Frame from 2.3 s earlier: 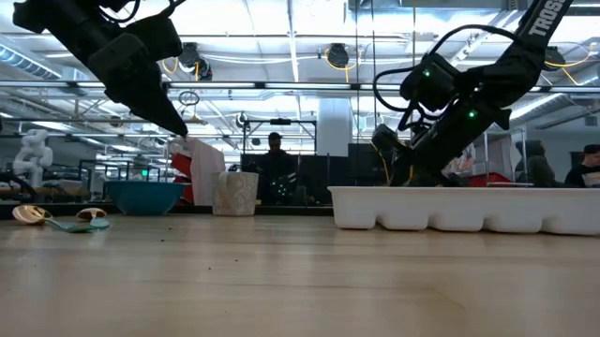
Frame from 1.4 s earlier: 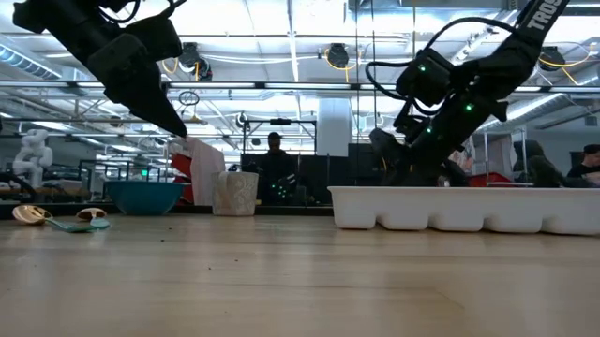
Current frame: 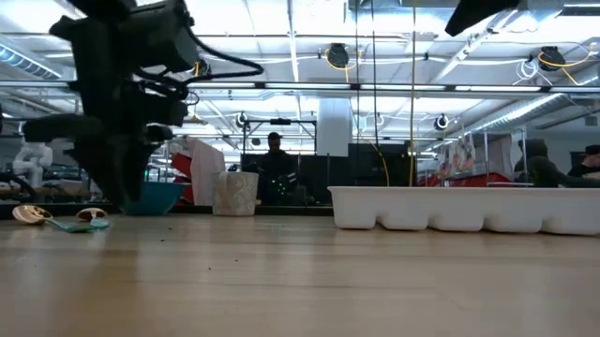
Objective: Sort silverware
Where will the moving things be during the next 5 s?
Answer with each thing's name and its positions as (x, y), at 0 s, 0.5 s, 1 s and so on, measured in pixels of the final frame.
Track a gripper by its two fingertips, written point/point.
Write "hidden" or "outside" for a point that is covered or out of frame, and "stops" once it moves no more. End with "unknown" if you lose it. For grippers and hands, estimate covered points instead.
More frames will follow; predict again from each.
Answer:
gold spoon with teal handle: (93, 218) (93, 218) (93, 218) (93, 218) (105, 216) (242, 119) (296, 2) hidden hidden hidden hidden
robot's left gripper: (135, 201)/(119, 206) (105, 177)/(82, 181) (109, 196)/(82, 199) (102, 221)/(75, 222) (98, 218)/(96, 218) (230, 130)/(230, 130) outside outside outside outside outside
robot's right gripper: (445, 31)/(449, 33) (450, 59)/(452, 59) (448, 57)/(450, 57) (447, 54)/(449, 56) (446, 40)/(448, 44) (442, 43)/(446, 45) (430, 47)/(435, 47) outside outside outside outside

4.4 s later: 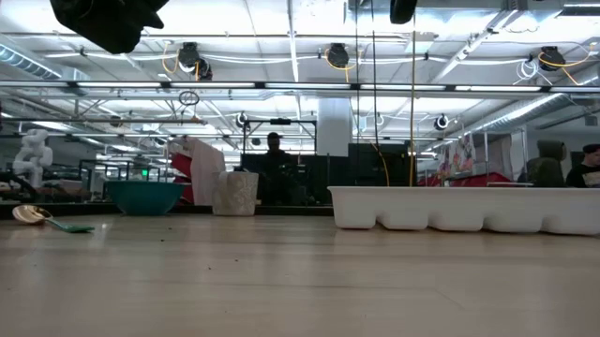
gold spoon with teal handle: hidden hidden hidden hidden hidden hidden hidden hidden hidden (368, 34) (386, 96)
robot's left gripper: outside outside outside outside outside outside outside outside outside (295, 8)/(303, 17) (275, 22)/(282, 32)
robot's right gripper: outside outside outside outside outside outside outside outside outside (399, 10)/(399, 10) (404, 75)/(404, 75)

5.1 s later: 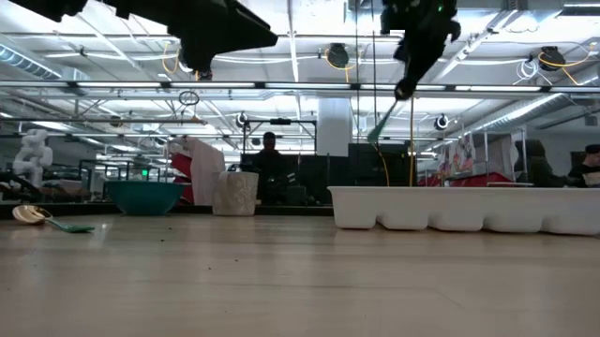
gold spoon with teal handle: (390, 111) (392, 135) (394, 159) hidden hidden hidden hidden hidden hidden hidden hidden
gold spoon with green handle: (52, 220) (52, 220) (52, 220) (52, 220) (52, 220) (52, 220) (52, 220) (52, 220) (52, 220) (52, 220) (59, 209)
robot's left gripper: (270, 24)/(277, 35) (257, 29)/(264, 41) (252, 33)/(260, 45) (252, 35)/(259, 47) (248, 53)/(255, 65) (240, 53)/(247, 66) (205, 55)/(212, 53) (128, 144)/(136, 141) (82, 155)/(93, 156) (55, 184)/(65, 188) (15, 205)/(21, 210)
robot's right gripper: (403, 89)/(403, 89) (417, 145)/(417, 145) (403, 155)/(403, 155) (396, 164)/(396, 164) (382, 194)/(381, 194) (384, 191)/(377, 192) (379, 95)/(375, 97) (405, 13)/(401, 21) (402, 15)/(395, 24) stops

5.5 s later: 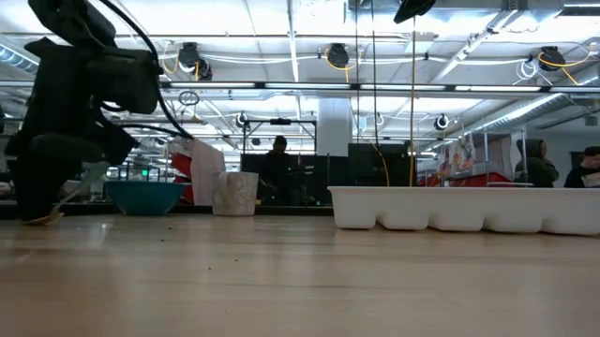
gold spoon with green handle: (66, 198) (95, 208) (124, 218) (141, 224) (143, 224) (152, 225) (169, 213) (244, 183) (319, 152) (370, 140) (384, 156)
robot's left gripper: (26, 222)/(31, 224) (93, 215)/(95, 215) (125, 203)/(131, 201) (122, 204)/(128, 201) (110, 221)/(117, 217) (130, 213)/(131, 212) (187, 179)/(188, 179) (269, 82)/(269, 82) (327, 80)/(327, 80) (354, 121)/(354, 121) (369, 121)/(369, 121)
robot's right gripper: (404, 11)/(394, 22) (403, 11)/(393, 21) (403, 11)/(393, 21) (403, 11)/(394, 22) (403, 11)/(394, 22) (403, 11)/(394, 22) (409, 16)/(399, 26) (438, 9)/(427, 20) outside outside outside

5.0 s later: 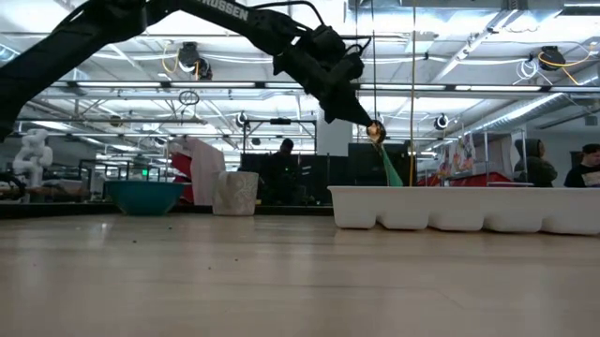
gold spoon with green handle: (384, 156) (387, 184) (388, 188) hidden hidden hidden hidden hidden hidden hidden hidden
robot's left gripper: (369, 121)/(369, 121) (373, 152)/(373, 152) (375, 157)/(375, 156) (389, 85)/(388, 80) outside outside outside outside (142, 10)/outside (122, 23)/(90, 13) (121, 23)/(89, 11)
robot's right gripper: outside outside outside outside outside outside outside outside/(538, 19) outside/(561, 31) outside/(568, 36) outside/(569, 39)

